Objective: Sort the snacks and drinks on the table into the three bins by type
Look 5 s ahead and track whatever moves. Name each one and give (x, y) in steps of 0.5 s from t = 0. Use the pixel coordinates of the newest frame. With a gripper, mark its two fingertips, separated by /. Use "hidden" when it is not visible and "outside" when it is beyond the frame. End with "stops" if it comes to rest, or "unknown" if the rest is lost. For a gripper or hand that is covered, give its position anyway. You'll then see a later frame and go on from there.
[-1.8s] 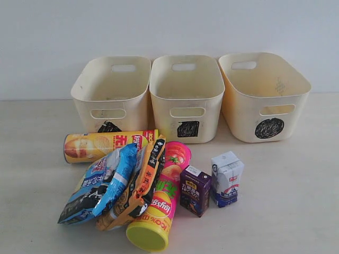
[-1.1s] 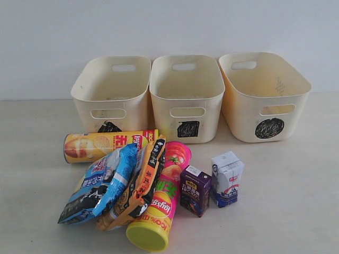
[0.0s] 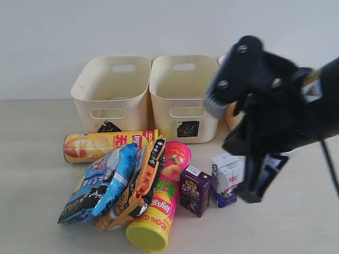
blue snack bag: (100, 185) (100, 185) hidden (100, 185) (99, 184) (101, 180) (101, 165) (135, 98) (225, 69) (247, 59) (254, 68)
orange snack bag: (135, 186) (135, 186) hidden (135, 186) (135, 186) (137, 183) (139, 181) stops
robot's right gripper: (227, 152)/(227, 152) (100, 219)/(94, 172) (84, 232)/(74, 190) (92, 224)/(78, 187) (92, 213)/(77, 177) (102, 207)/(93, 189) (99, 182)/(92, 168) (134, 117)/(130, 98) (234, 78)/(244, 66) (256, 42)/(268, 37) (249, 59)/(260, 57)

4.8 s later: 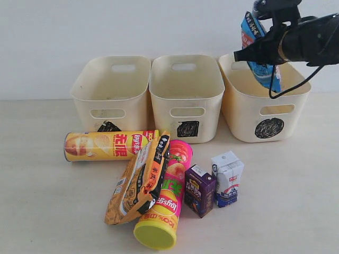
blue snack bag: (261, 53) (245, 91) (243, 96) (243, 96) hidden hidden (243, 96) stops
robot's right gripper: (252, 52)/(263, 49) (243, 61)/(275, 54) (239, 30)/(255, 26) (263, 22)/(263, 21) (194, 53)/(194, 52) (127, 88)/(127, 87) (281, 38)/(281, 38) (213, 122)/(213, 122) (86, 173)/(86, 172) (136, 227)/(122, 185) (118, 232)/(103, 194)

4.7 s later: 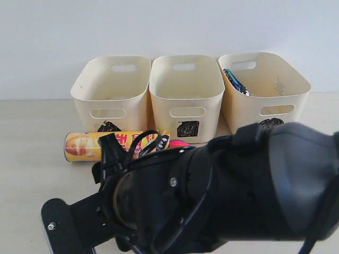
orange snack bag: (139, 181) (139, 181) (143, 175) (147, 171) (151, 163) (166, 125) (191, 99) (222, 80) (253, 62) (259, 75) (258, 91)
pink chips can: (165, 194) (165, 194) (171, 191) (175, 188) (175, 188) hidden hidden hidden (175, 188) stops
robot's right gripper: (124, 221)/(109, 181) (123, 236)/(108, 200) (132, 223)/(117, 191) (135, 205)/(126, 186) (127, 197)/(119, 182) (124, 150)/(117, 132) (203, 85)/(208, 65) (266, 39)/(281, 29) (248, 43)/(261, 39) (249, 56)/(275, 52) outside

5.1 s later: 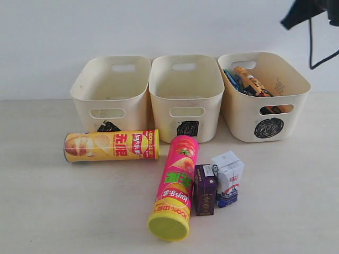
white and blue milk carton: (228, 179) (228, 179) (228, 179) (228, 179) (228, 179) (229, 179) (234, 179) (235, 179) (232, 115) (204, 59) (196, 76)
robot's right gripper: outside outside (300, 88)/(300, 88) (228, 157)/(254, 138) (212, 169)/(246, 146) (211, 165)/(237, 148) (217, 183)/(244, 167) (222, 181)/(239, 169) (226, 119)/(244, 105) (193, 50)/(214, 39) (187, 70)/(205, 64)

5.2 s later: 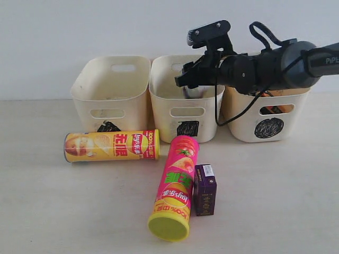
white and blue milk carton: (195, 90) (198, 98) (201, 106) (204, 112) stops
purple drink carton: (205, 190) (205, 190) (205, 190) (205, 190) (205, 190) (205, 190) (208, 189) (211, 188) (216, 186) (227, 179) (228, 176)
pink chips can: (175, 188) (175, 188) (175, 188) (175, 188) (175, 188) (175, 188) (177, 188) (179, 189) (182, 189) (188, 190) (189, 190)
robot's right gripper: (183, 73)/(206, 65) (193, 60)/(214, 51) (228, 74)/(228, 74) (229, 112)/(229, 112) (202, 158)/(229, 141) (193, 184)/(224, 167) (199, 191)/(220, 179) (200, 186)/(216, 177) (208, 196)/(219, 188) (222, 184)/(233, 175) (220, 183)/(231, 174)

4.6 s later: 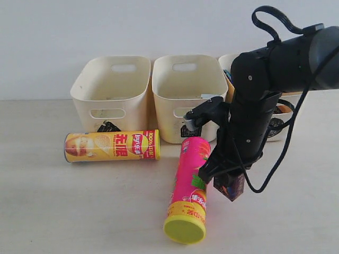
purple drink carton: (229, 177) (227, 176) (227, 147) (222, 98) (200, 59) (192, 92) (189, 106) stops
robot's right gripper: (223, 184)/(234, 175) (220, 183)/(231, 174) (222, 181)/(233, 172) (210, 94)/(221, 85) (198, 62)/(209, 57) (184, 69)/(208, 59) (201, 63)/(228, 51) (272, 84)/(272, 84) (327, 88)/(327, 88) outside outside

